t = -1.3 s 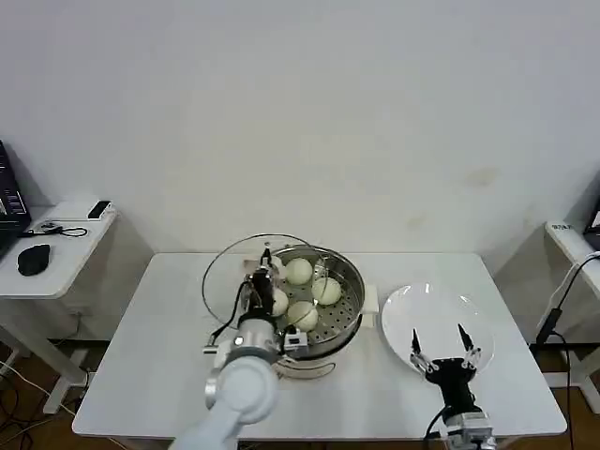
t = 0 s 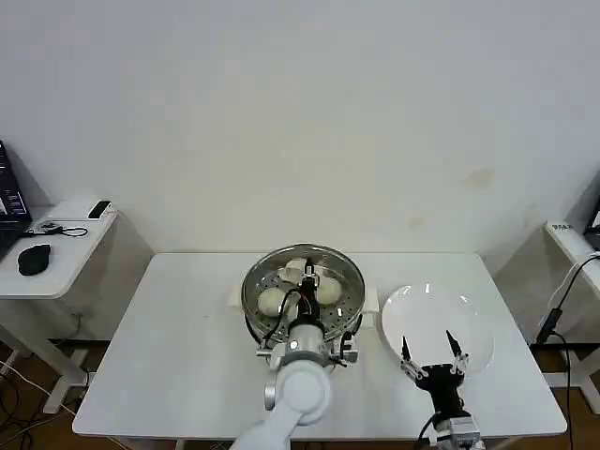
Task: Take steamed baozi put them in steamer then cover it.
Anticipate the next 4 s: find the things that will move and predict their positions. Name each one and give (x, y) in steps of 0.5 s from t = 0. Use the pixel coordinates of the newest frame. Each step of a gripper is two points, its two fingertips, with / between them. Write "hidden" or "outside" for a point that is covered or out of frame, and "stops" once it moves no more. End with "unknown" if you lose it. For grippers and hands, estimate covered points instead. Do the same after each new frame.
robot's left gripper: (316, 263)/(316, 263) (315, 266)/(315, 266) (314, 266)/(314, 266) (314, 255)/(316, 280) (309, 257)/(313, 282) (280, 258)/(291, 283) (195, 276)/(231, 290) (147, 328)/(188, 328) (146, 353)/(186, 350)
robot's right gripper: (408, 333)/(444, 328) (405, 334)/(442, 329) (403, 334)/(440, 329) (400, 334)/(436, 328) (398, 336)/(434, 330) (397, 339)/(433, 334) (405, 344)/(441, 339) (404, 351)/(439, 343) (394, 356)/(428, 347)

